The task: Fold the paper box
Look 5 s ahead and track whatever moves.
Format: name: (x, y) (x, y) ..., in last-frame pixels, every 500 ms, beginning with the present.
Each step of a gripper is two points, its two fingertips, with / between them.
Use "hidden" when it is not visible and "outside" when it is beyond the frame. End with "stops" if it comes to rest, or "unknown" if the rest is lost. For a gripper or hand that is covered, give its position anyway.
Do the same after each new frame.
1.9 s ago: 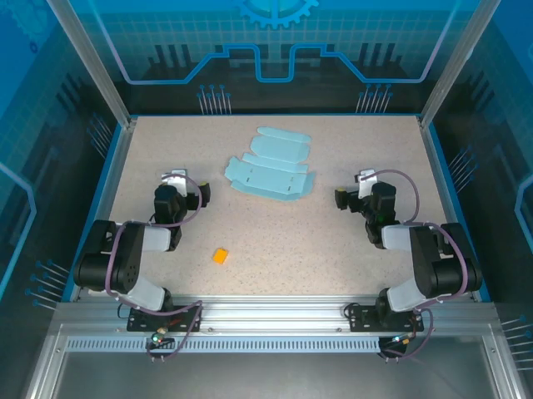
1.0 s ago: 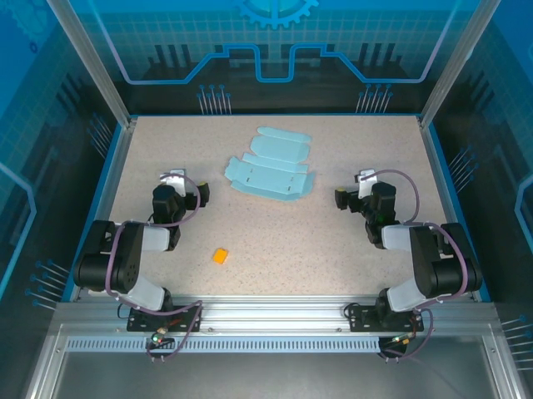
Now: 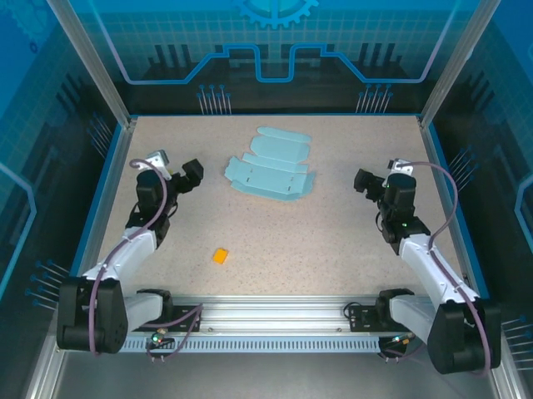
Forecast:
light blue paper box blank: (273, 166) (273, 166) (273, 166) (276, 168) (259, 180) (264, 178) (263, 176) (262, 175) (264, 170) (258, 165) (262, 160)
robot's left gripper: (171, 171)/(195, 162) (229, 193)/(250, 182) (235, 197)/(256, 186) (225, 179)/(248, 173) (217, 159)/(241, 166) (247, 138)/(260, 162) (275, 128)/(276, 160) (278, 147)/(276, 162) (276, 152)/(276, 153) (267, 141)/(268, 142) (251, 135)/(252, 135)
robot's right gripper: (365, 172)/(394, 181) (316, 190)/(338, 194) (302, 189)/(311, 191) (311, 183)/(311, 183) (306, 171)/(306, 171) (302, 166)/(302, 165) (309, 166)/(309, 166) (310, 163)/(310, 163) (310, 160)/(311, 159) (317, 146)/(334, 125) (306, 156)/(317, 139)

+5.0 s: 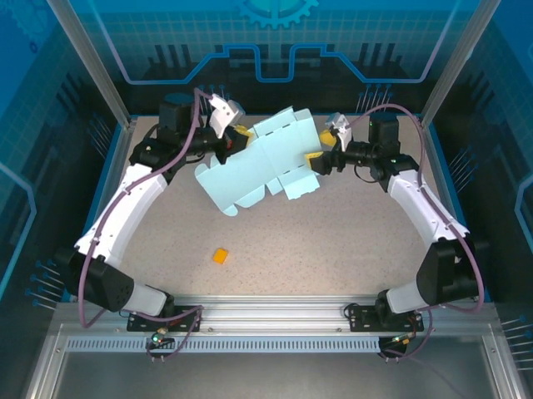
light blue paper box blank: (262, 160) (267, 159) (268, 162) (270, 164) (272, 167) (272, 169) (274, 167) (277, 167) (282, 170) (282, 177) (286, 182)
robot's left gripper: (251, 135)/(252, 136) (252, 133)/(252, 134) (252, 135)/(253, 136) (253, 139)/(253, 140) (247, 133)/(257, 153) (258, 137)/(261, 146) (260, 139)/(261, 140) (262, 137)/(262, 137) (264, 142)/(265, 142) (264, 145)/(268, 146) (241, 148)/(251, 146)
robot's right gripper: (306, 156)/(317, 139) (310, 149)/(314, 140) (313, 145)/(315, 139) (314, 142)/(314, 142) (315, 148)/(315, 147) (312, 150)/(312, 149) (311, 141)/(311, 141) (306, 134)/(307, 133) (309, 139)/(310, 139) (309, 153)/(309, 152) (313, 159)/(313, 159)

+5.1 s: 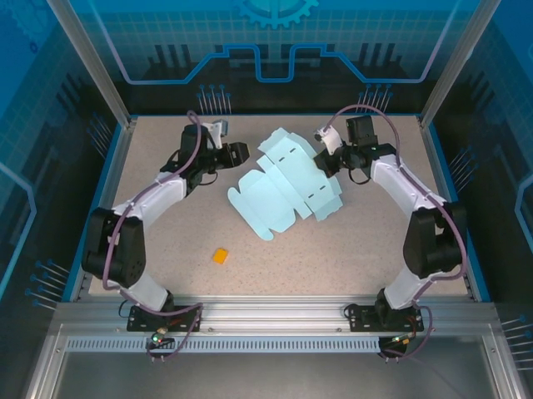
light blue paper box blank: (286, 183) (291, 190) (297, 194) (297, 195) (294, 195) stops
robot's left gripper: (238, 152)/(248, 150) (270, 184)/(281, 186) (282, 198)/(291, 200) (289, 198)/(295, 199) (293, 195)/(296, 196) (294, 194)/(297, 195) (293, 194)/(297, 195) (293, 194)/(296, 195) (290, 192)/(296, 193) (268, 181)/(276, 181) (259, 177)/(269, 175)
robot's right gripper: (315, 160)/(315, 160) (318, 167)/(318, 167) (321, 171)/(322, 171) (321, 172)/(322, 172) (321, 171)/(322, 170) (303, 175)/(304, 174) (300, 176)/(300, 175) (297, 176)/(298, 176) (304, 170)/(305, 170) (306, 167)/(307, 166) (303, 164)/(304, 163)

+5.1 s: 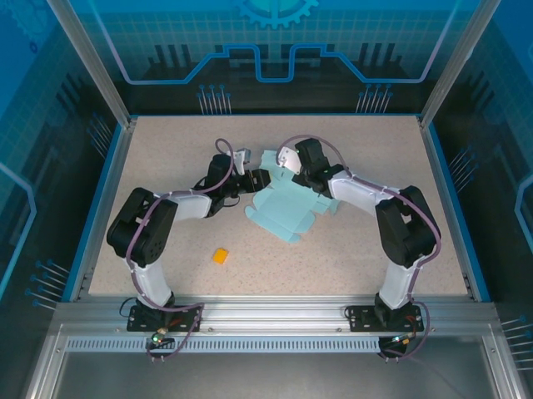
robot's left gripper: (259, 177)/(270, 176) (259, 175)/(269, 174) (264, 158)/(274, 157) (264, 173)/(275, 175) (263, 178)/(276, 181) (263, 173)/(278, 176) (266, 177)/(280, 180) (271, 175)/(283, 178) (279, 178)/(290, 181) (282, 184)/(294, 187) (286, 184)/(297, 188)

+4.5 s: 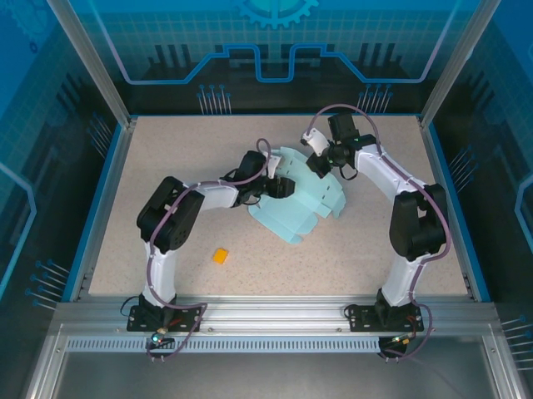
robot's left gripper: (282, 184)/(294, 187) (286, 184)/(297, 188) (283, 179)/(295, 182) (273, 165)/(284, 167) (277, 144)/(289, 147) (282, 146)/(291, 148) (287, 159)/(296, 161) (293, 161)/(302, 164) (283, 164)/(293, 168) (243, 163)/(256, 164) (229, 162)/(247, 160)

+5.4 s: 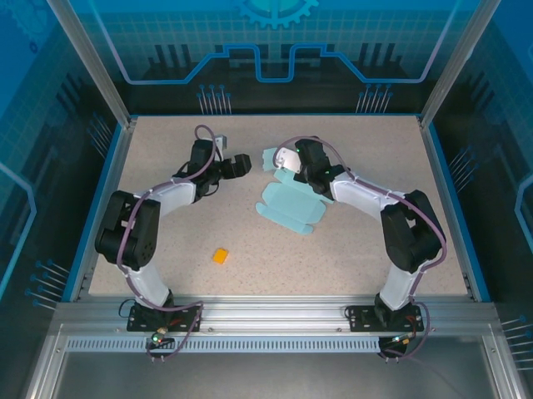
robot's left gripper: (224, 164)/(246, 161) (218, 164)/(242, 161) (232, 167)/(252, 164) (250, 161)/(265, 160) (258, 155)/(271, 156) (259, 156)/(272, 157) (263, 153)/(274, 154) (273, 158)/(283, 160) (273, 157)/(285, 160) (277, 157)/(286, 160) (278, 164)/(286, 167)

